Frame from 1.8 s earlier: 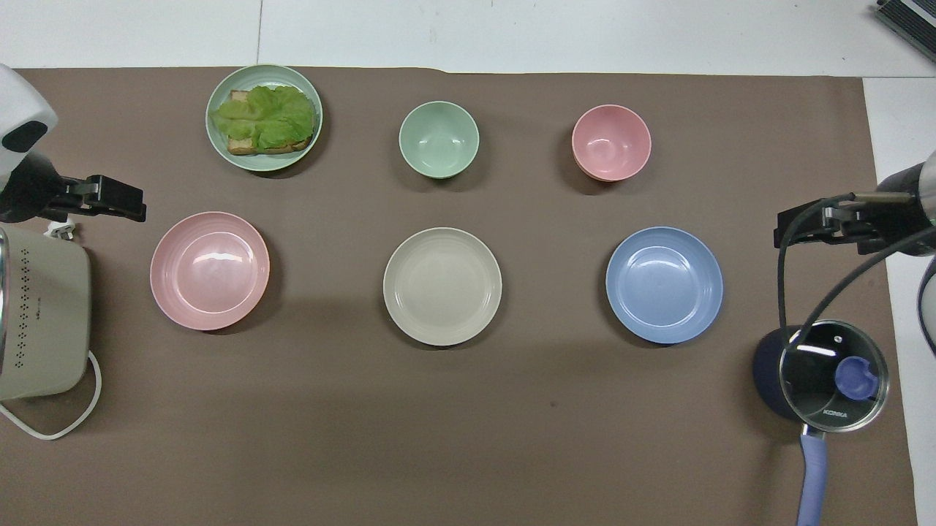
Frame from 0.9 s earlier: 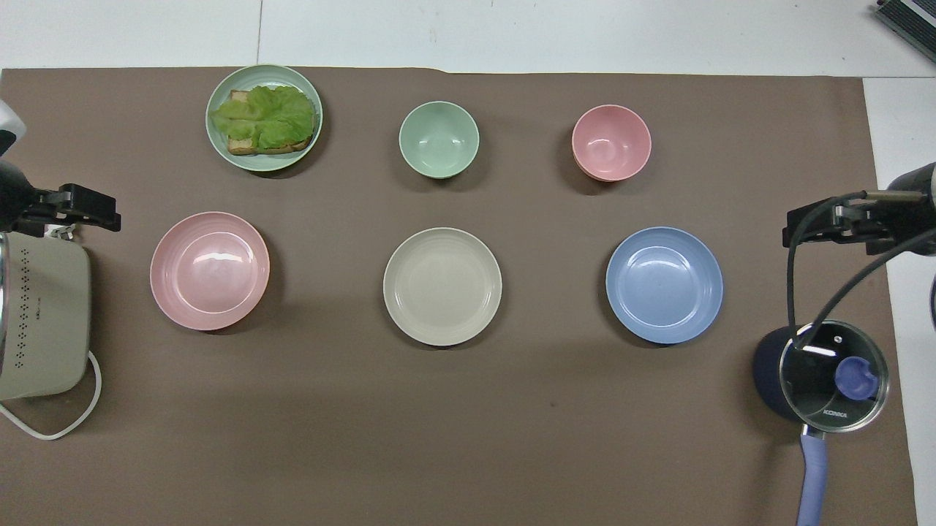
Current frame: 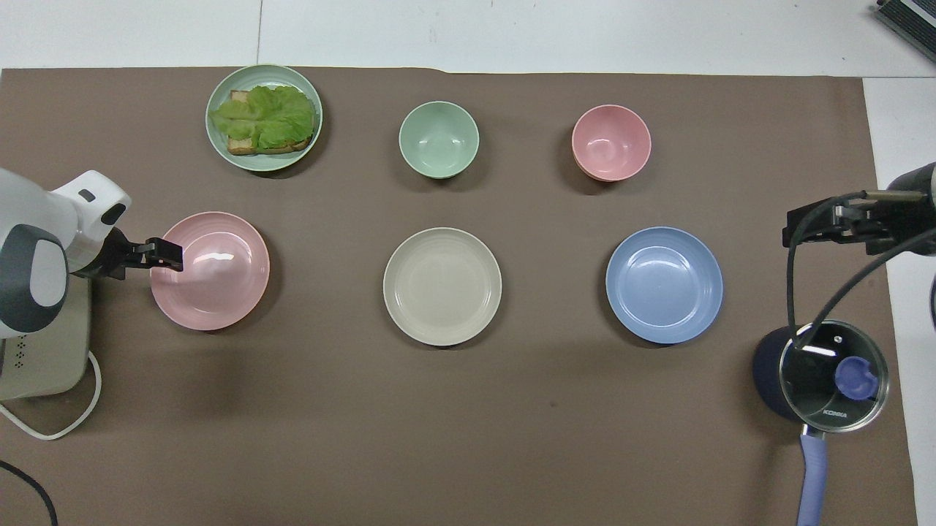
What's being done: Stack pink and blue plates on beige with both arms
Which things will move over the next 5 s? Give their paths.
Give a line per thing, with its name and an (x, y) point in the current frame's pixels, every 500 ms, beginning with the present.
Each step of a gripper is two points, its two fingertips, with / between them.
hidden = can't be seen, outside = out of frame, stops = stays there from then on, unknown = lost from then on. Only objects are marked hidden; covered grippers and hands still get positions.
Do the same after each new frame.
pink plate: (209, 270) (209, 270) (214, 283) (220, 295) (263, 282) (309, 272) (378, 279) (436, 296) (442, 289) stops
robot's left gripper: (175, 268)/(121, 276) (179, 295)/(126, 305) (166, 304)/(152, 306) (153, 303)/(150, 304) (153, 286)/(150, 287) (247, 285)/(244, 286) (314, 291)/(310, 292) (378, 308)/(375, 309) (390, 303)/(370, 308) (373, 275)/(321, 288) (275, 246)/(219, 250)
robot's right gripper: (871, 248)/(793, 240) (871, 248)/(793, 240) (872, 248)/(793, 240) (872, 248)/(794, 240) (872, 246)/(794, 239) (872, 245)/(794, 237) (872, 243)/(793, 236) (872, 243)/(793, 236) (872, 236)/(794, 228) (854, 233)/(780, 227) (789, 245)/(733, 243)

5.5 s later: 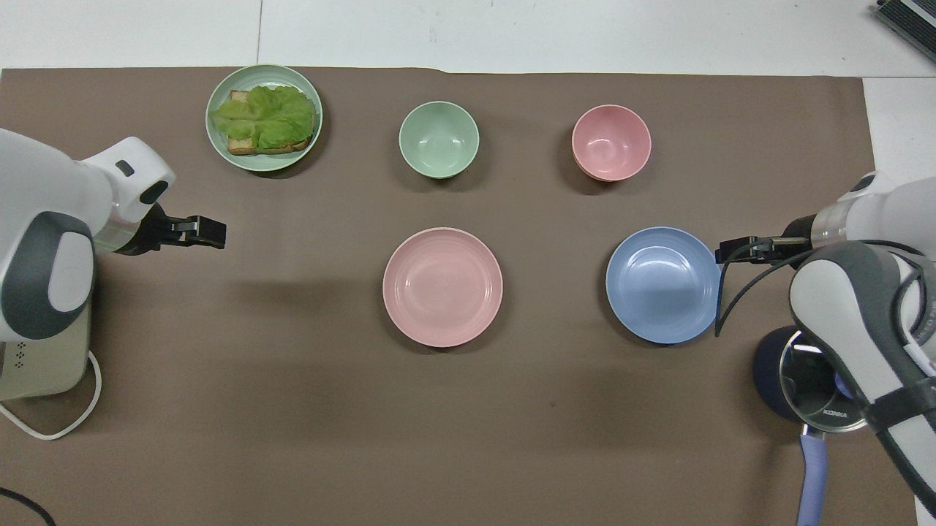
blue plate: (664, 285) (664, 285) (662, 284) (638, 276) (555, 267) (464, 272) (444, 280) stops
robot's left gripper: (186, 239)/(121, 241) (119, 224)/(41, 224) (107, 221)/(25, 221) stops
robot's right gripper: (766, 271)/(722, 270) (737, 286)/(705, 282) (720, 287)/(712, 287) (709, 285)/(707, 284) (600, 272)/(598, 272) (519, 277)/(517, 276) (506, 284)/(504, 284) (507, 281)/(505, 281) (511, 282)/(500, 281) (542, 274)/(496, 272) (673, 261)/(615, 256)

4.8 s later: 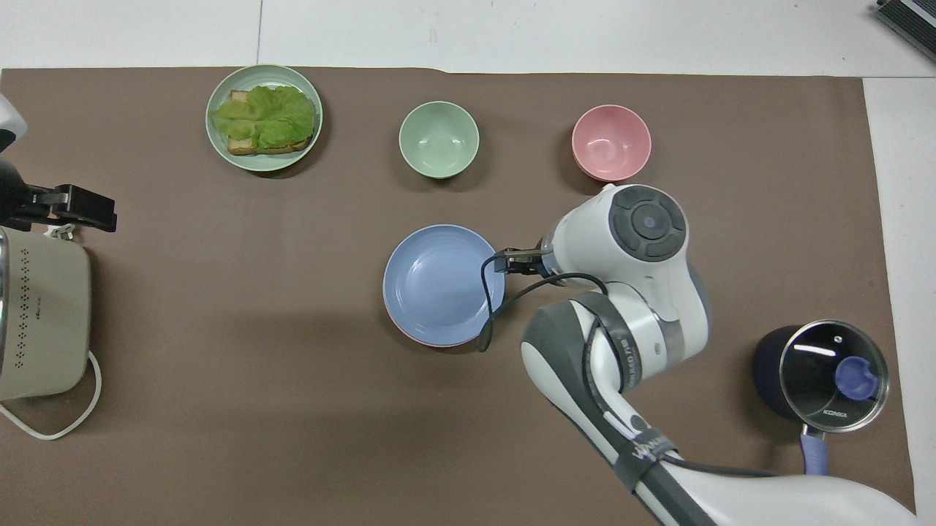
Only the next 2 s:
robot's right gripper: (619, 266)/(562, 264) (753, 250)/(690, 243) (865, 243)/(789, 233) (900, 248)/(817, 238) (891, 248)/(808, 239)

